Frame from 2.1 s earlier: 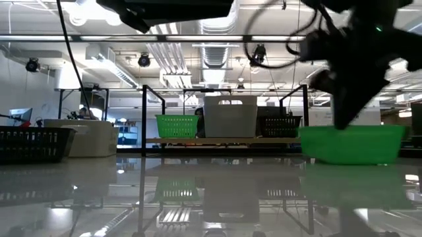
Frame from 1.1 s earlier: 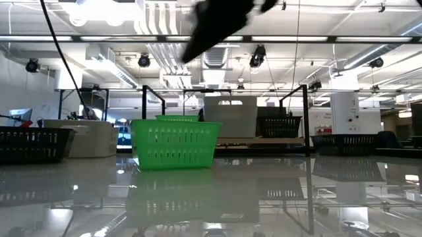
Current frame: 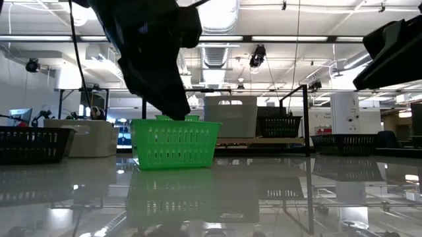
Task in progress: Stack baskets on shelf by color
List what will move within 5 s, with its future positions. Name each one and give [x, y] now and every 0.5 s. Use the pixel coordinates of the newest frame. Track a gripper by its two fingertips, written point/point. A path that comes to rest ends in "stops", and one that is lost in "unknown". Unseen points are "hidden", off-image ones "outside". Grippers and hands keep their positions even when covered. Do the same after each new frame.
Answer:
green slotted basket: [175, 144] [177, 140] [169, 83] [181, 78] [177, 106] [178, 113] [178, 121] [175, 124] stops
robot's left gripper: [192, 107]/[197, 100] [198, 120]/[198, 120] [183, 54]/[183, 54] [191, 66]/[191, 66] [186, 91]/[186, 91] [184, 93]/[185, 94] [192, 85]/[194, 85] [180, 106]/[181, 109] [187, 86]/[188, 88] [140, 72]/[138, 74] [87, 88]/[90, 90]
robot's right gripper: [365, 83]/[357, 83] [363, 86]/[358, 86] [364, 86]/[358, 87] [360, 85]/[355, 85] [360, 82]/[354, 83] [359, 81]/[354, 82] [359, 81]/[354, 82] [359, 81]/[354, 82] [359, 76]/[354, 77] [359, 70]/[353, 72] [359, 71]/[353, 72]

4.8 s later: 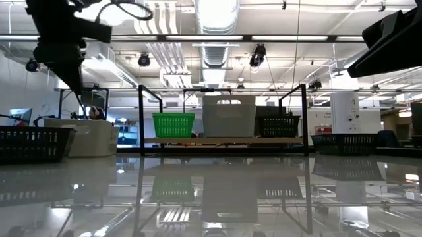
gray plastic bin: [81, 138] [81, 138] [97, 105] [113, 71] [129, 38] [161, 50] [193, 63] [226, 76] [227, 86] [227, 92] [226, 92]
robot's left gripper: [90, 81]/[90, 84] [95, 106]/[100, 106] [88, 133]/[90, 136] [107, 98]/[107, 98] [147, 31]/[147, 31] [234, 41]/[234, 41] [236, 71]/[236, 71] [233, 69]/[233, 69] [231, 71]/[232, 71] [229, 66]/[230, 66] [227, 64]/[227, 64]

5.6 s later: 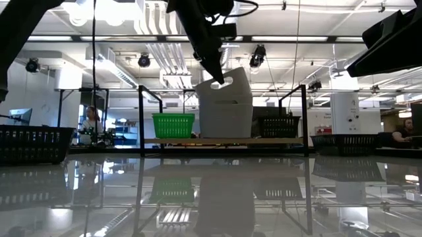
gray plastic bin: [224, 93] [224, 90] [221, 91] [218, 93] [215, 96] [213, 99] [212, 101] [214, 108] stops
gray plastic bin: [226, 117] [226, 117] [223, 117] [220, 117] [217, 117] stops
robot's left gripper: [224, 71]/[224, 71] [225, 68]/[225, 68] [222, 63]/[222, 63] [217, 71]/[217, 71] [215, 70]/[215, 70] [213, 72]/[213, 72] [214, 75]/[214, 76] [208, 68]/[207, 70] [196, 80]/[196, 83] [202, 63]/[202, 64] [179, 20]/[177, 18]
robot's right gripper: [358, 69]/[353, 71] [358, 69]/[353, 71] [359, 71]/[353, 73] [359, 72]/[353, 73] [359, 72]/[353, 73] [359, 72]/[353, 73] [359, 72]/[353, 74] [359, 73]/[354, 74] [359, 73]/[354, 74] [366, 65]/[360, 67] [371, 95]/[371, 95]

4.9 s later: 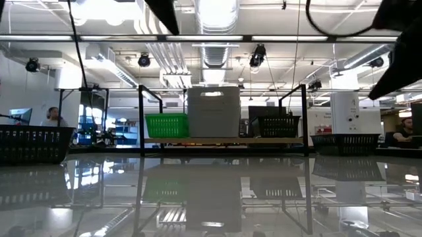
black slotted basket: [345, 144] [345, 144] [345, 144] [345, 144] [345, 144] [350, 135] [344, 128] [295, 145] [295, 145] [297, 145] [288, 131]
robot's left gripper: [181, 24]/[180, 22] [198, 10]/[196, 0] [208, 6]/outside [209, 3]/outside [210, 0]/outside outside outside outside outside outside outside
robot's right gripper: [374, 92]/[374, 92] [352, 115]/[352, 113] [345, 119]/[345, 116] [352, 127]/[345, 123] [351, 132]/[348, 131] [357, 120]/[357, 120] [349, 107]/[349, 107] [288, 123]/[283, 123] [324, 105]/[308, 106] [306, 128]/[302, 128] [279, 44]/[279, 44]

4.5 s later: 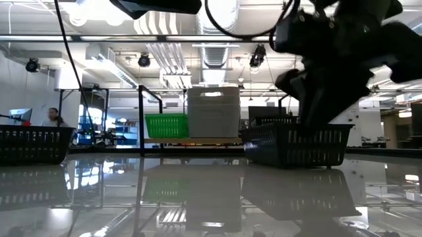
black slotted basket: [297, 145] [288, 131] [279, 117] [272, 107] [276, 116] [274, 115] [273, 115] [273, 118] [274, 124] stops
robot's left gripper: outside outside outside outside outside outside outside outside outside outside [186, 34]/[192, 31]
robot's right gripper: [306, 128]/[302, 128] [279, 44]/[279, 44] [264, 70]/[264, 70] [269, 88]/[269, 88] [271, 97]/[270, 97] [265, 100]/[262, 97] [259, 94]/[255, 89] [272, 97]/[271, 96] [275, 99]/[275, 100] [285, 113]/[285, 113] [278, 102]/[278, 102]

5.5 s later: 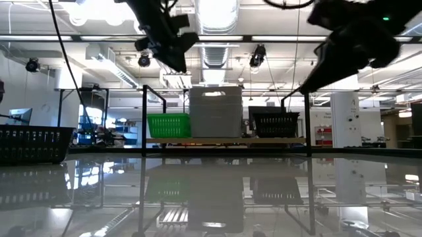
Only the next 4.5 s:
green slotted basket: [169, 125] [169, 125] [172, 125] [172, 125] [172, 125] [172, 125] [181, 122] stops
green slotted basket: [169, 127] [169, 127] [172, 127] [172, 127] [172, 127] [172, 127] [182, 125] stops
gray plastic bin: [216, 108] [216, 108] [232, 108] stops
gray plastic bin: [216, 117] [216, 117] [232, 117] stops
robot's left gripper: [183, 59]/[188, 60] [189, 88]/[189, 88] [206, 92]/[206, 92] [195, 81]/[195, 81] [187, 93]/[187, 93] [189, 106]/[188, 110] [201, 103]/[201, 103] [205, 101]/[205, 103] [206, 78]/[207, 80] [208, 33]/[210, 32]
robot's right gripper: [302, 85]/[302, 85] [310, 85]/[309, 85] [309, 84]/[309, 84] [309, 84]/[309, 84] [309, 84]/[309, 84] [311, 89]/[311, 89] [311, 92]/[311, 92] [310, 88]/[310, 88] [332, 72]/[332, 72] [321, 96]/[321, 96]

